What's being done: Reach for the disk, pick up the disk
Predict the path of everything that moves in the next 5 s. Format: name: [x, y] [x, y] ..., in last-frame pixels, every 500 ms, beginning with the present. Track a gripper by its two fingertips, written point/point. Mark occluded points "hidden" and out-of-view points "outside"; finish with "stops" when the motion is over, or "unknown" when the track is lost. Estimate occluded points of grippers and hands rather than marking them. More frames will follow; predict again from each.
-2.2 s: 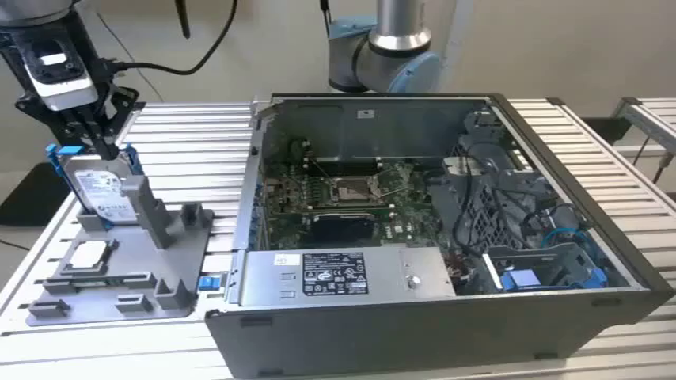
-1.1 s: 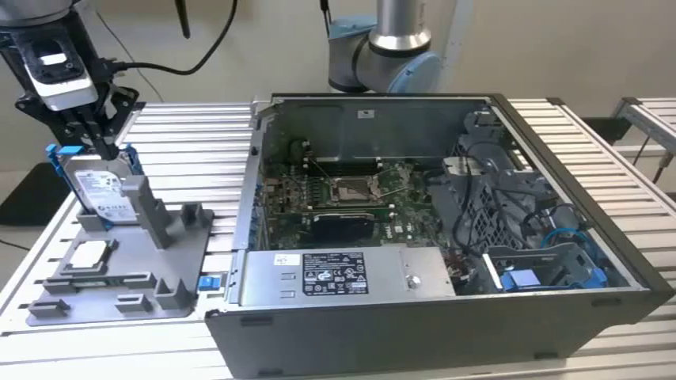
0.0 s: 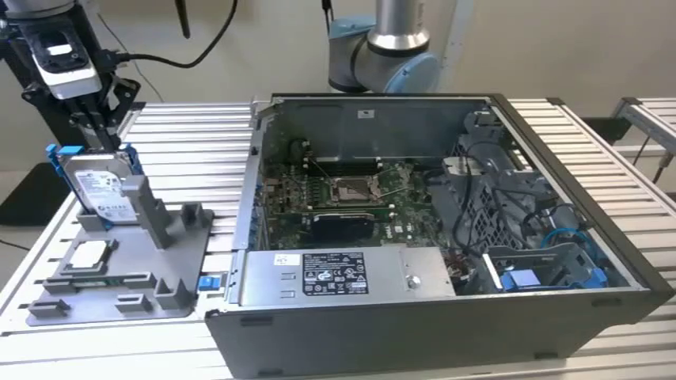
gripper: [113, 147]/[113, 147] [109, 140]/[109, 140] [94, 138]/[94, 138] [78, 140]/[78, 140] [68, 143]/[68, 143] stops

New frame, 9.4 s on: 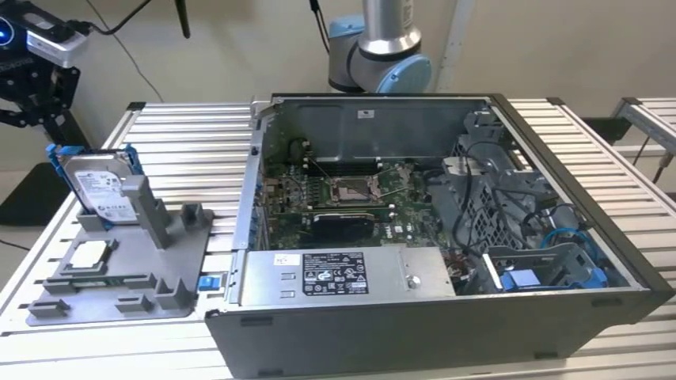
gripper: [58, 142]/[58, 142] [57, 142]/[57, 142] [58, 142]/[58, 142] [60, 143]/[60, 143] [61, 142]/[61, 142] [62, 142]/[62, 142] [62, 142]/[62, 142] [62, 142]/[62, 142] [74, 117]/[36, 155] stops

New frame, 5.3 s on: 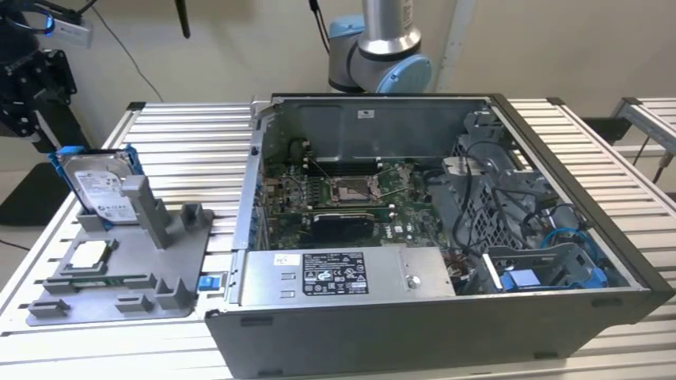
gripper: [74, 118]/[37, 155] [75, 120]/[39, 157] [75, 122]/[42, 160] [76, 125]/[46, 163] [78, 128]/[49, 166] [80, 132]/[52, 170] [83, 136]/[57, 174] [86, 140]/[61, 178] [89, 145]/[65, 182] [92, 149]/[68, 187] [94, 153]/[70, 190]

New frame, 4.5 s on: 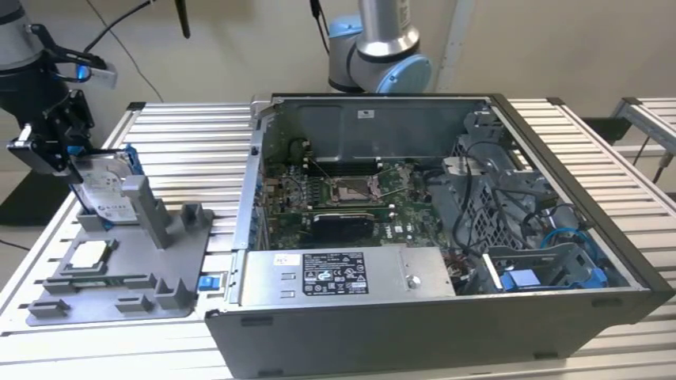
gripper: [92, 149]/[68, 187] [94, 153]/[70, 190] [96, 155]/[72, 193] [97, 157]/[75, 195] [99, 158]/[77, 196] [100, 159]/[78, 197] [101, 160]/[79, 199] [101, 161]/[80, 199] [101, 161]/[80, 199] [95, 185]/[95, 185] [95, 185]/[95, 185]

